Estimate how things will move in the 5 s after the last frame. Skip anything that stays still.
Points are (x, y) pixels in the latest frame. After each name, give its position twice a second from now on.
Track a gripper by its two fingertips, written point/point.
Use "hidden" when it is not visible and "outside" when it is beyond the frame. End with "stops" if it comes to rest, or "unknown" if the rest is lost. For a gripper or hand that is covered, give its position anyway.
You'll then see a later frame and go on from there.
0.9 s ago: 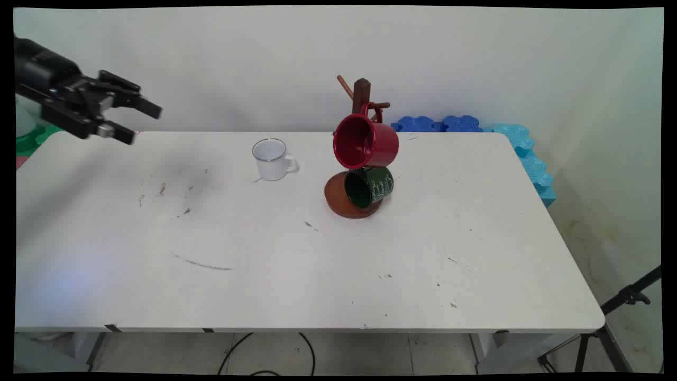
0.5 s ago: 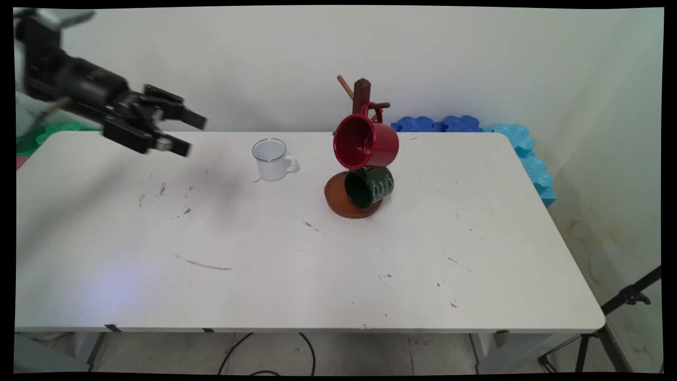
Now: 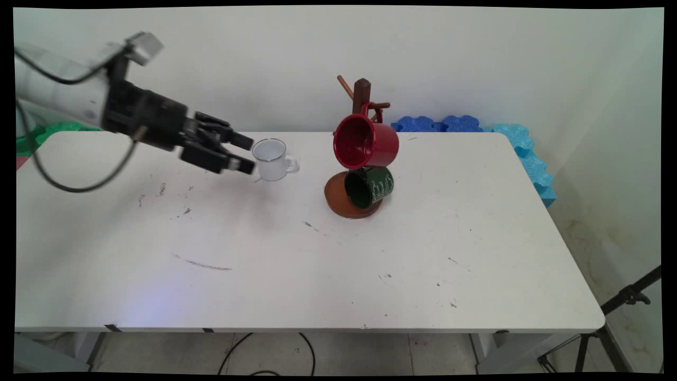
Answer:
red mug: (366, 141) (366, 141) (366, 141) (366, 141) (366, 141) (366, 141) (367, 141) (371, 137) (375, 133) (379, 128) (350, 132)
robot gripper: (253, 168)/(252, 144) (304, 163)/(291, 143) (344, 162)/(326, 142) (380, 162)/(359, 142) (389, 169)/(367, 145) (396, 171)/(373, 147) (392, 164)/(384, 155) (393, 157)/(387, 151) (395, 150)/(390, 145) (398, 143)/(392, 138) (363, 151)/(361, 145)

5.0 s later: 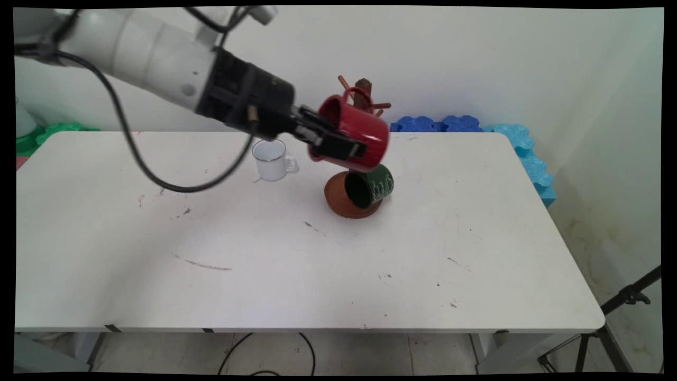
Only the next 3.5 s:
red mug: (350, 132) (304, 144) (240, 182) (220, 210) (223, 226) (229, 235) (236, 238) (242, 245)
robot gripper: (363, 151)/(361, 145) (307, 166)/(308, 159) (234, 204)/(238, 198) (210, 235)/(215, 229) (210, 251)/(214, 244) (217, 258)/(221, 251) (224, 260)/(227, 254) (226, 268)/(237, 247)

